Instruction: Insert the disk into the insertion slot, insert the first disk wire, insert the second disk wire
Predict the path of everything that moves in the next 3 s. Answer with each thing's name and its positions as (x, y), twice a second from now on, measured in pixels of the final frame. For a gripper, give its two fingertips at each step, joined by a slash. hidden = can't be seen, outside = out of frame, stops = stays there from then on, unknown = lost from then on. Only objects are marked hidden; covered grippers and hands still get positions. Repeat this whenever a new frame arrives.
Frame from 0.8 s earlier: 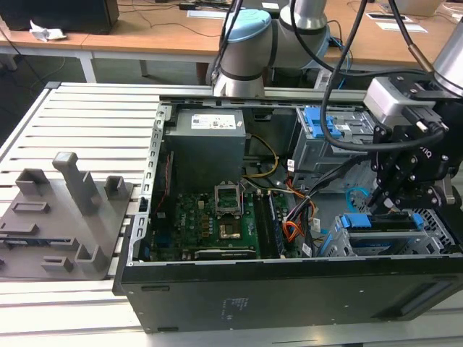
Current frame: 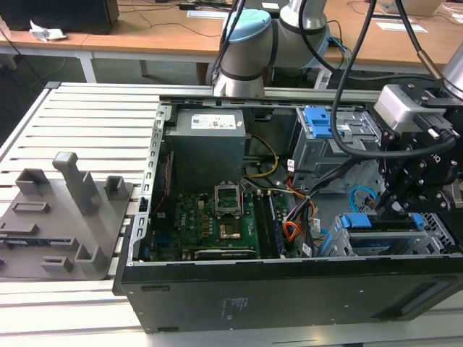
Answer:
gripper: (382, 207)/(384, 211) (382, 209)/(384, 213) (381, 211)/(383, 215) (380, 208)/(385, 217) (388, 198)/(393, 206) (390, 194)/(390, 194) (390, 194)/(390, 194)

